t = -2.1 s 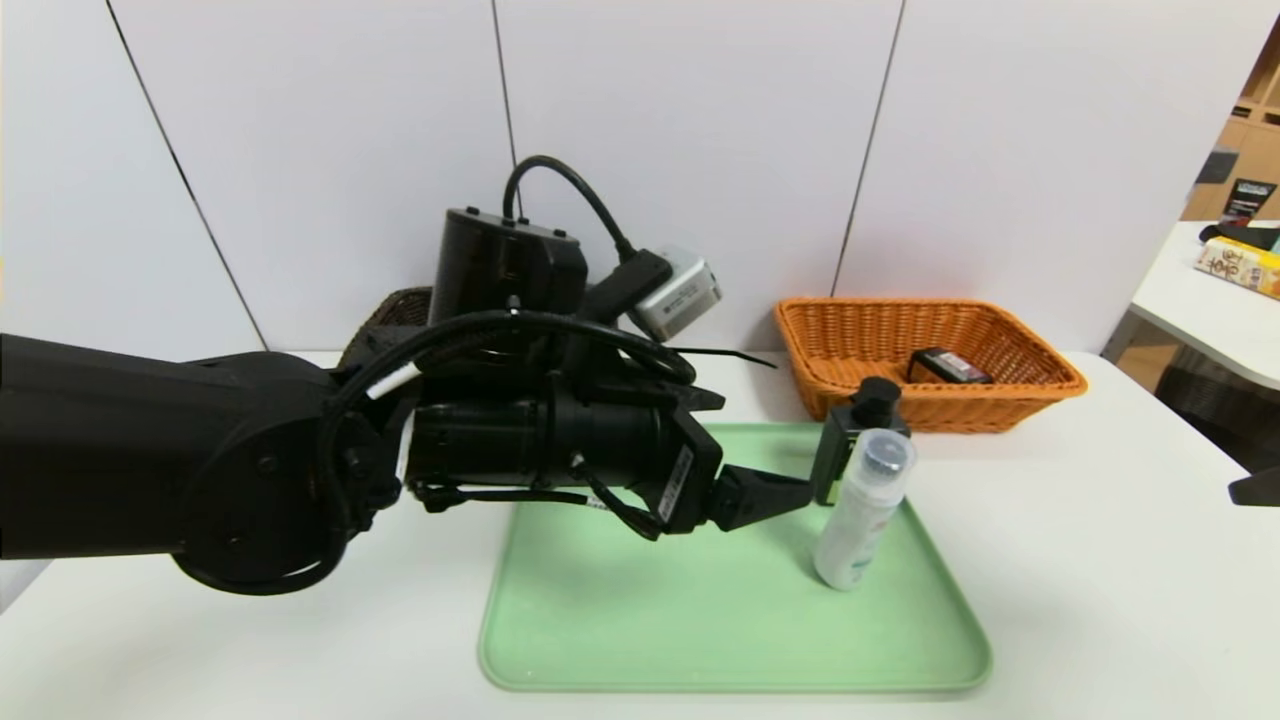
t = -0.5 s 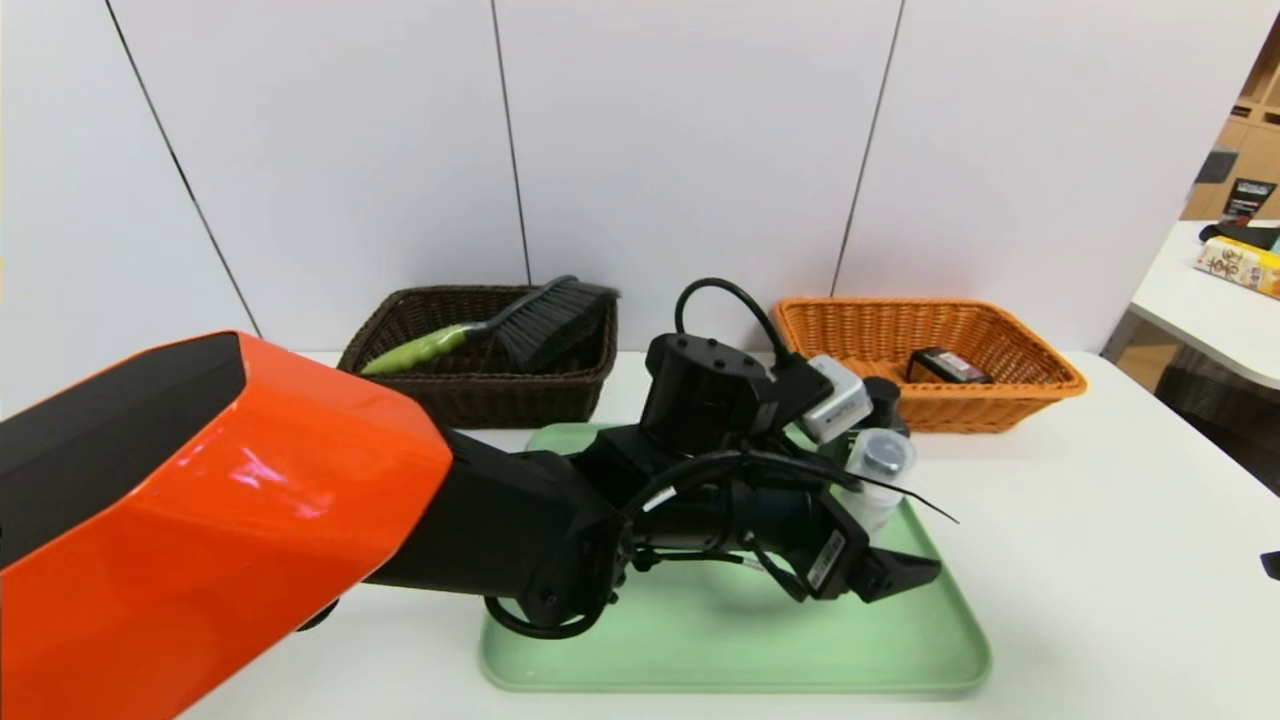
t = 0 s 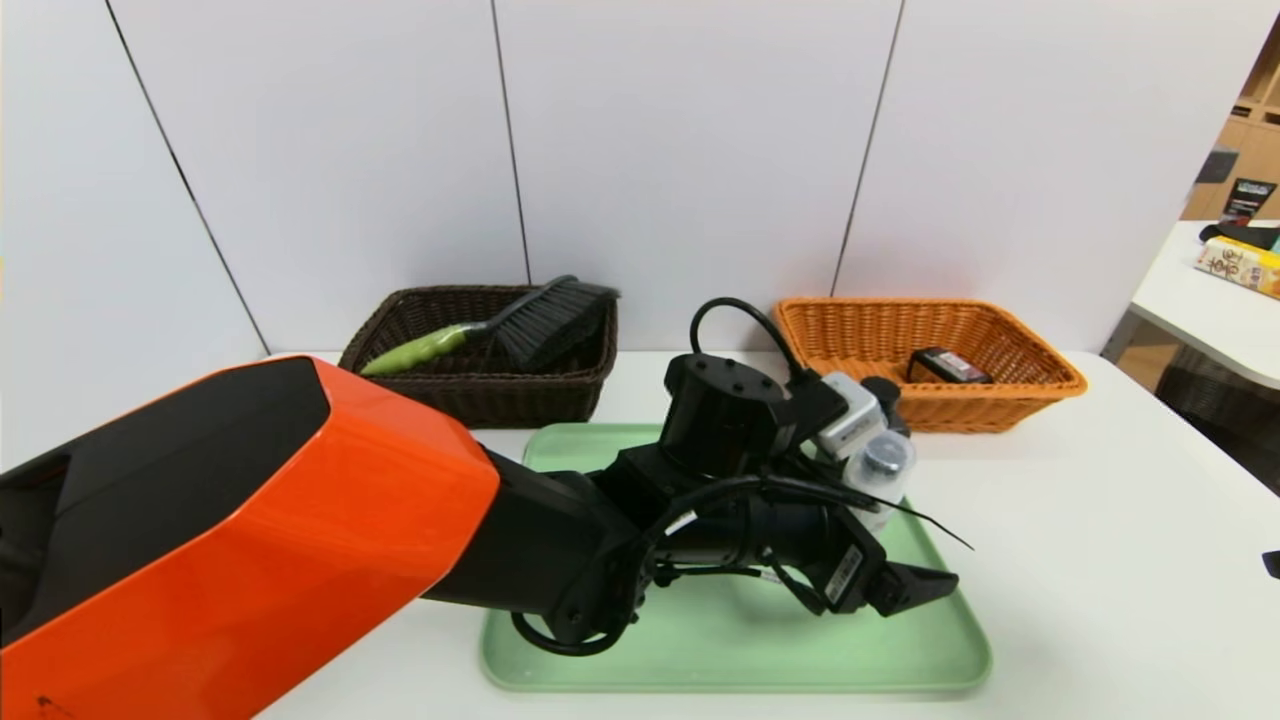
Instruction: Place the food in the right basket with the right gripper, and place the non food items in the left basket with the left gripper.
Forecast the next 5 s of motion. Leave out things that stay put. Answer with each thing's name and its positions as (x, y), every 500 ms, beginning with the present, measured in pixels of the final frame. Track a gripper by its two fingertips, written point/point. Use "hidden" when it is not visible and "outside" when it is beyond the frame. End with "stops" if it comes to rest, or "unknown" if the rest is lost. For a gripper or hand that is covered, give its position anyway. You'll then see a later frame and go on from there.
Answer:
white bottle with clear cap: (862, 510) (862, 510) (878, 522) (846, 450) (807, 365) (704, 269) (591, 242) (573, 277) (570, 309) (566, 342) (566, 346)
robot's left gripper: (859, 484)/(947, 573) (873, 485)/(963, 575) (887, 492)/(956, 561) (903, 509)/(936, 541) (887, 413)/(924, 442) (725, 229)/(755, 240) (589, 230)/(613, 235) (584, 262)/(606, 268) (574, 284)/(595, 289) (567, 289)/(601, 299) (556, 238)/(607, 252)

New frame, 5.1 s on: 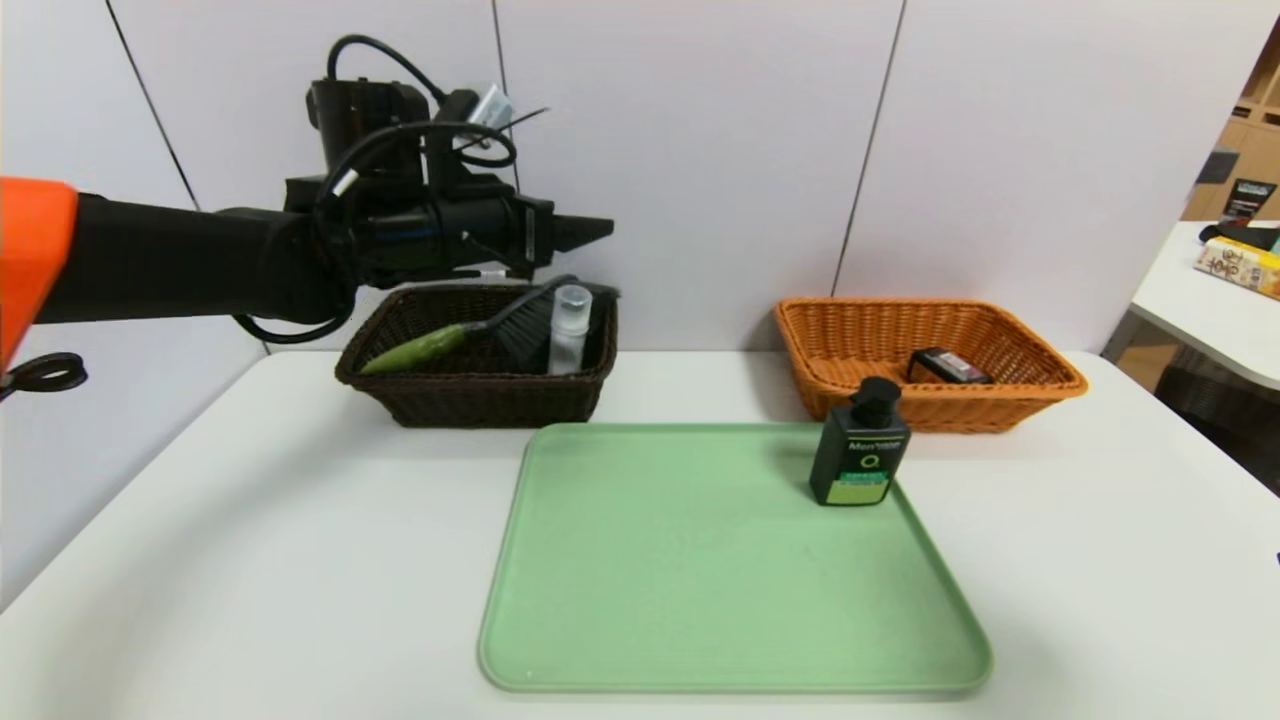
robot's left gripper: (553, 212)/(609, 227) (607, 204)/(677, 224) (709, 317)/(787, 366) (751, 393)/(822, 452) (781, 410)/(848, 471) (808, 419)/(870, 476) (820, 414)/(876, 472) (833, 413)/(889, 471) (860, 423)/(917, 486) (876, 432)/(936, 498) (891, 441)/(921, 474)

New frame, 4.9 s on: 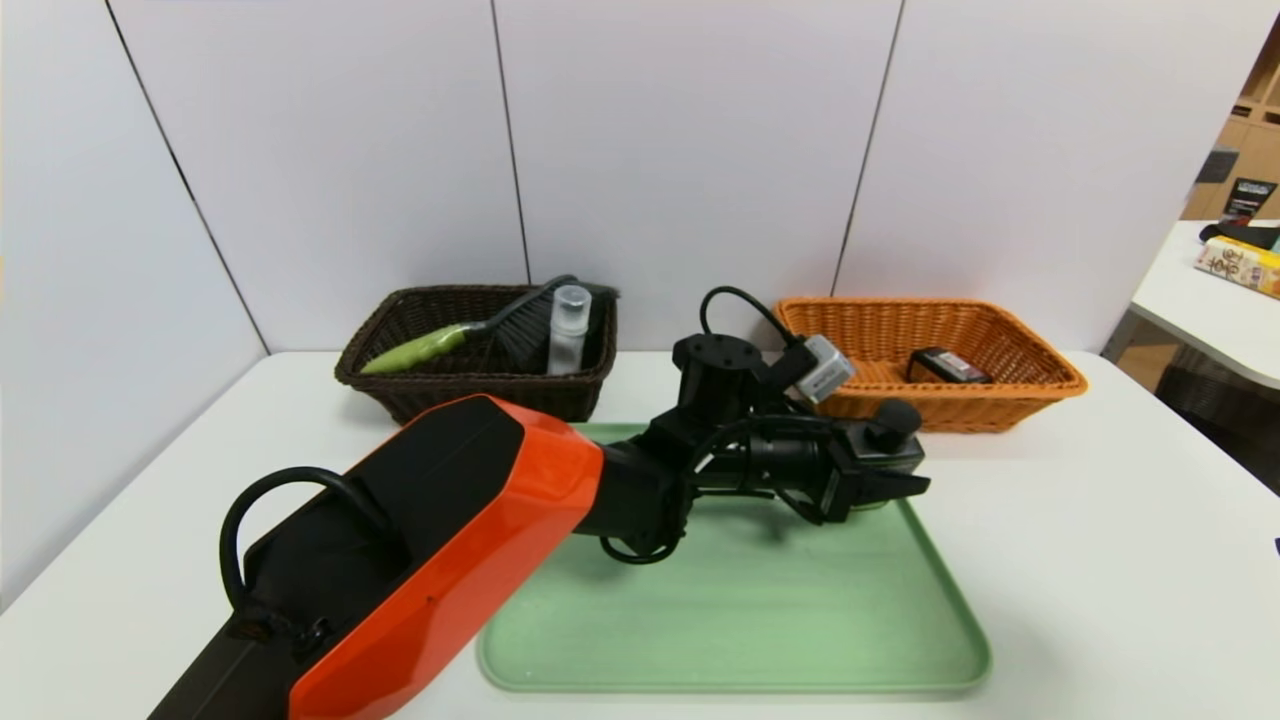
black pump bottle with green label: (872, 458) (872, 455) (850, 380) (730, 227) (537, 170) (457, 228) (454, 273) (466, 298) (466, 326) (460, 354) (459, 356)
robot's left gripper: (887, 438)/(925, 479) (892, 433)/(914, 455) (872, 359)/(895, 378) (770, 207)/(794, 215) (544, 129)/(564, 131) (450, 217)/(469, 223) (467, 255)/(483, 263) (476, 275)/(491, 284) (481, 288)/(496, 296) (477, 287)/(502, 302) (465, 258)/(501, 278)
robot's right gripper: outside outside outside outside (1258, 526)/outside (1242, 527)/outside (1234, 530)/outside stops

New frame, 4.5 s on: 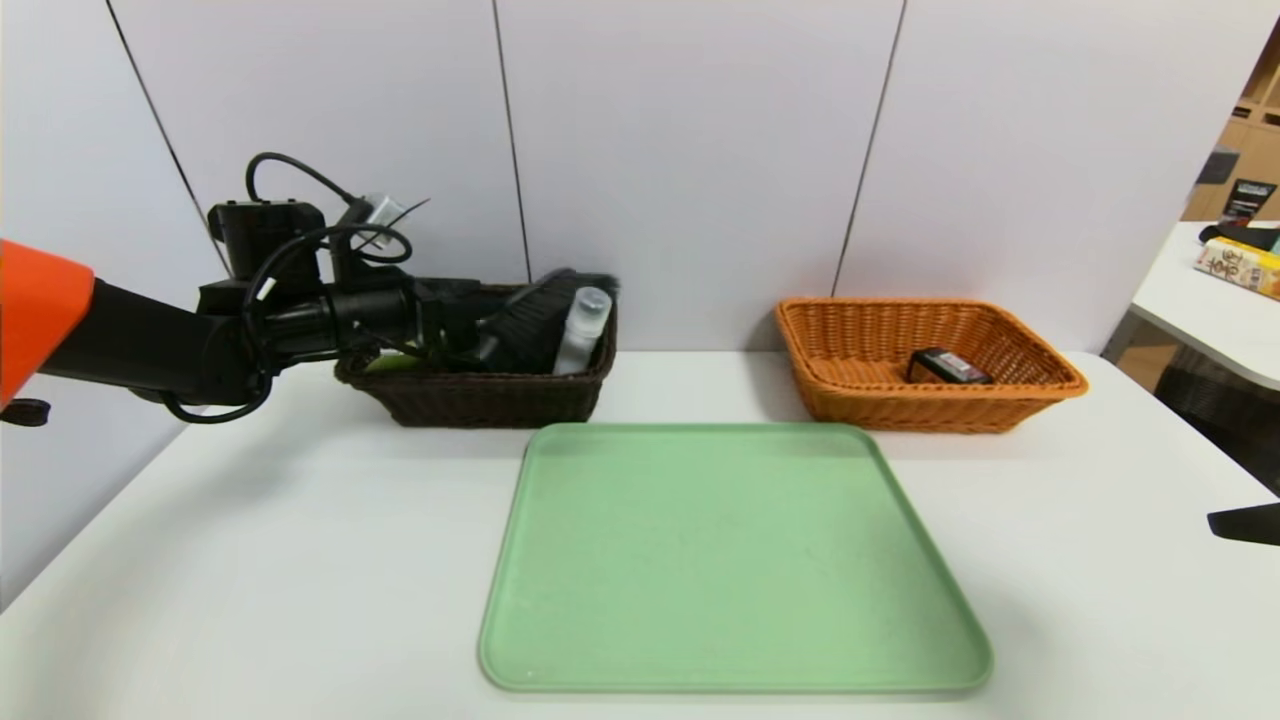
robot's left gripper: (478, 287)/(501, 301) (467, 262)/(502, 282) (452, 220)/(496, 229) (512, 256)/(580, 255) (568, 284)/(658, 296) (529, 269)/(631, 285) (401, 255)/(506, 273) (178, 303)/(286, 317) outside/(105, 522) outside/(40, 692) outside
robot's right gripper: (1225, 530)/outside (1226, 529)/outside (1198, 490)/outside (1088, 438)/(1171, 414) (1009, 390)/(1087, 369) (1011, 331)/(1087, 313) (1093, 304)/(1166, 283) (1251, 381)/outside outside outside outside

